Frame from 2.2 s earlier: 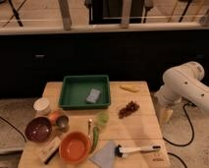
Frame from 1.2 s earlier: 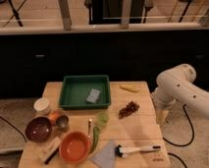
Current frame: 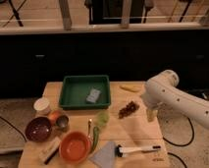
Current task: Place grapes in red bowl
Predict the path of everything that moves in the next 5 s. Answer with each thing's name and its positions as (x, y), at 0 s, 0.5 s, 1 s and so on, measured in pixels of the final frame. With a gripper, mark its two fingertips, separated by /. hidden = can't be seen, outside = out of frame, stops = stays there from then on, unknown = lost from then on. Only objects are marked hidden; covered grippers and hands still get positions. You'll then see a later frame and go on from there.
robot's right gripper: (151, 121)/(142, 99) (148, 121)/(139, 101) (146, 123)/(136, 102) (145, 123)/(134, 104) (144, 123)/(133, 104) (144, 123)/(132, 104) (144, 123)/(132, 105) (144, 122)/(131, 104) (143, 121)/(130, 104) stops

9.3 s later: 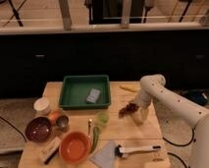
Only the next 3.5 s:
robot's right gripper: (143, 121)/(130, 105) (143, 121)/(130, 105) (143, 121)/(130, 105) (143, 121)/(130, 105) (143, 121)/(130, 105) (143, 121)/(130, 106) (139, 117)/(133, 110) (136, 114)/(135, 113)

